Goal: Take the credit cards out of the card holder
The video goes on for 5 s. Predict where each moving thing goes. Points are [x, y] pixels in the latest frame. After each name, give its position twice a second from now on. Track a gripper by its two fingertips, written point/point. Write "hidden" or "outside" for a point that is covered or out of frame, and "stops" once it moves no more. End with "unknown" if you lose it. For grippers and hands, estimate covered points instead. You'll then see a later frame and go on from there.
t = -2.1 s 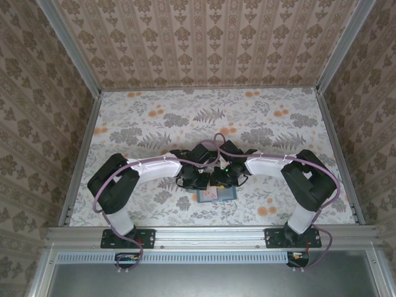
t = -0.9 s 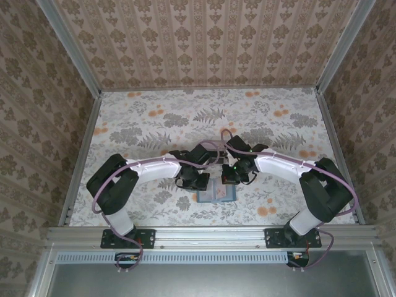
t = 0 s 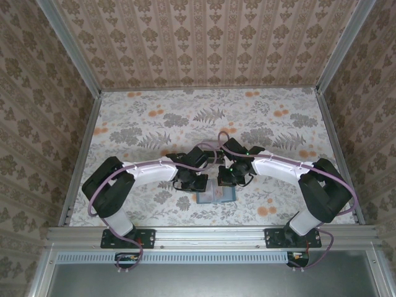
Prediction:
pink floral credit card: [218, 190] [223, 173] [218, 157] [215, 146] stops
robot's left gripper: [202, 190]/[203, 190] [198, 187]/[199, 187] [187, 190]/[188, 190] [181, 194]/[182, 194] [179, 195]/[181, 195] [178, 194]/[183, 193] [184, 186]/[188, 185] [194, 188]/[195, 188] [191, 193]/[192, 193] stops
robot's right gripper: [220, 185]/[221, 185] [225, 174]/[225, 174] [223, 156]/[223, 156] [217, 142]/[217, 142] [214, 141]/[214, 140] [213, 144]/[214, 140] [215, 135]/[218, 132] [219, 151]/[222, 150] [217, 168]/[220, 168] [204, 183]/[207, 183] [199, 193]/[203, 193]

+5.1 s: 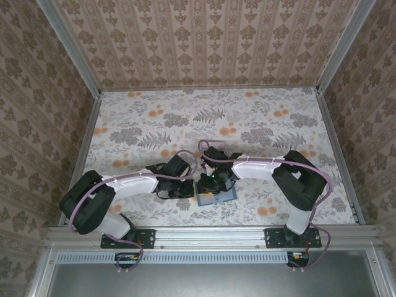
robot's left gripper: [191, 195]/[192, 195] [191, 195]/[192, 195] [190, 195]/[191, 195] [190, 196]/[191, 196] [190, 196]/[191, 196] [192, 191]/[193, 190] [208, 189]/[209, 188] [204, 191]/[204, 191] [199, 194]/[200, 193] stops
robot's right gripper: [200, 193]/[204, 194] [205, 191]/[214, 190] [211, 189]/[221, 187] [220, 187]/[223, 186] [227, 189]/[228, 188] [228, 190]/[234, 188] [225, 184]/[229, 184] [213, 187]/[215, 187] [208, 190]/[210, 190] [207, 189]/[212, 189] [205, 187]/[210, 188]

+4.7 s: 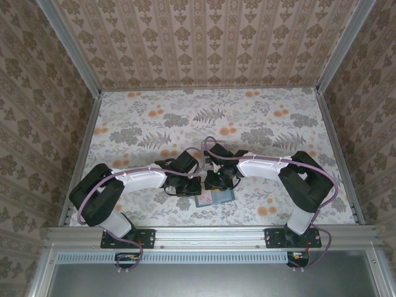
pink floral credit card: [205, 194] [205, 194] [205, 194] [205, 194] [205, 193] [206, 193] [206, 193] [207, 193] [207, 193] [211, 192] [216, 191]
robot's right gripper: [208, 189]/[212, 189] [205, 187]/[209, 188] [206, 188]/[212, 188] [209, 188]/[214, 188] [204, 187]/[209, 187] [207, 188]/[212, 188] [209, 188]/[214, 188] [209, 189]/[214, 189] [208, 189]/[212, 189] [212, 187]/[213, 187] [220, 186]/[221, 186]

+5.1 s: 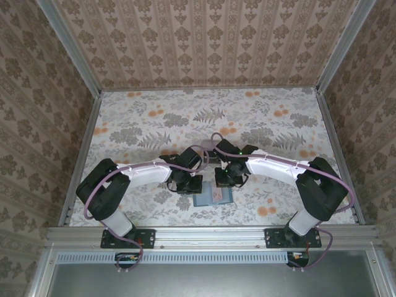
pink floral credit card: [217, 191] [217, 192] [216, 192] [216, 186] [217, 170] [216, 153] [213, 144] stops
robot's left gripper: [199, 193]/[199, 192] [199, 192]/[199, 192] [198, 192]/[199, 192] [195, 187]/[197, 187] [183, 184]/[187, 184] [178, 183]/[182, 182] [175, 183]/[179, 182] [174, 184]/[178, 183] [172, 183]/[177, 182] [160, 176]/[180, 172] [140, 159]/[162, 157]
robot's right gripper: [219, 186]/[221, 186] [216, 186]/[219, 186] [216, 191]/[218, 191] [218, 185]/[219, 185] [221, 174]/[221, 174] [219, 153]/[219, 153] [215, 138]/[215, 138] [216, 143]/[216, 142] [216, 144]/[217, 139] [228, 153]/[236, 135] [246, 150]/[264, 138]

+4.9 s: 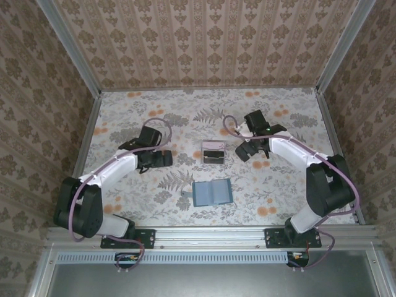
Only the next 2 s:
robot's left gripper: [146, 162]/[167, 160] [114, 153]/[136, 150] [107, 151]/[129, 147] [110, 142]/[132, 139] [115, 141]/[136, 139]
robot's right gripper: [243, 152]/[259, 139] [261, 140]/[283, 139] [262, 138]/[284, 137] [266, 137]/[288, 138] [266, 136]/[287, 136]

